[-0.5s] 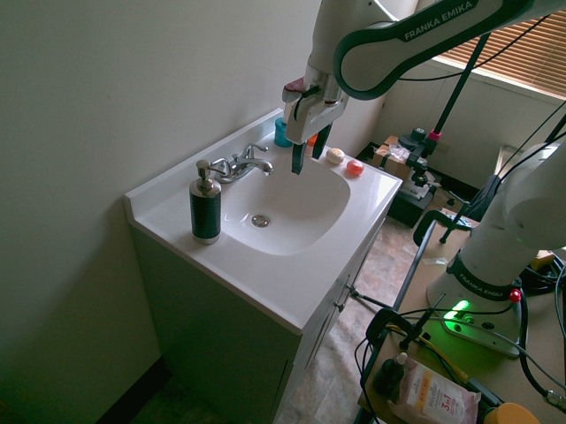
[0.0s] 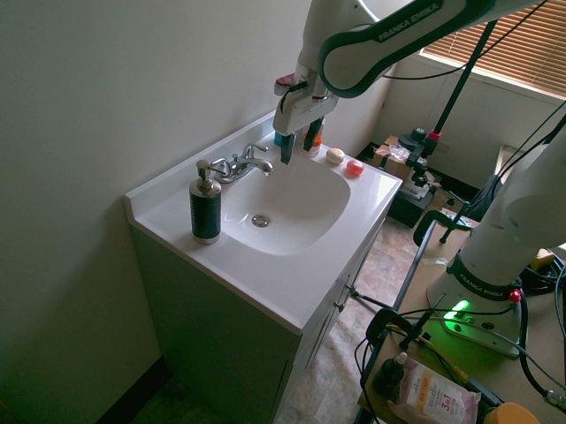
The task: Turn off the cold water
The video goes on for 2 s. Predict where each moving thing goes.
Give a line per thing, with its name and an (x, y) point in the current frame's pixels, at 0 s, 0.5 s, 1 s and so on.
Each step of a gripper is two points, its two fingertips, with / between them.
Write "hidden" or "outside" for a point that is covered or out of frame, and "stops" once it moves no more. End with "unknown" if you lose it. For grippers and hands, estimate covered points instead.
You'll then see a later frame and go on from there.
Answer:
robot gripper: (285, 163)/(307, 150) (264, 153)/(287, 140) (261, 156)/(284, 143) (261, 154)/(284, 141) (262, 151)/(284, 138)

